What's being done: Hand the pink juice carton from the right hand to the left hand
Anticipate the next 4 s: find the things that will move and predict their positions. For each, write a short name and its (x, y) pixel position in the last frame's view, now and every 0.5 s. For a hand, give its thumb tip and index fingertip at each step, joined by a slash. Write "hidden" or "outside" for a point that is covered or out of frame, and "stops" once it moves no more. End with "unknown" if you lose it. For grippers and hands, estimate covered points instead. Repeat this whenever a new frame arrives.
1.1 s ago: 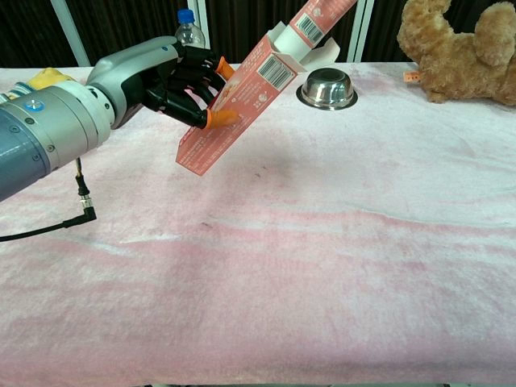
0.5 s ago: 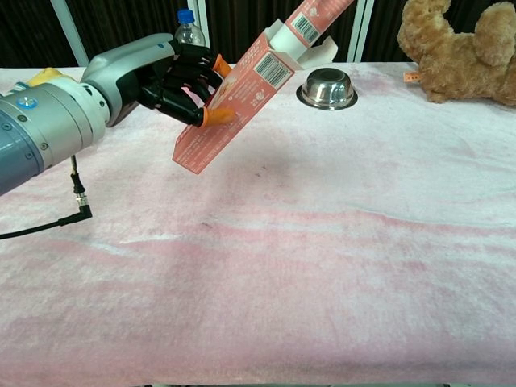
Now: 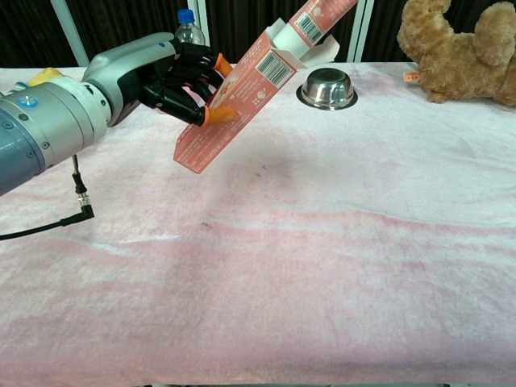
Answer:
pink Colgate toothpaste box: (239, 101) (242, 102) (252, 101) (262, 84) (264, 76) (218, 99) (146, 151) (154, 177) (154, 177)
pink toothpaste tube: (318, 15) (315, 20) (314, 25) (308, 32) hidden hidden hidden hidden hidden
left robot hand: (236, 114)/(234, 75) (239, 114)/(237, 76) (250, 115)/(247, 75) (259, 100)/(254, 59) (262, 92)/(256, 48) (217, 113)/(220, 70) (143, 163)/(155, 126) (120, 177)/(143, 109) (104, 160)/(129, 69)

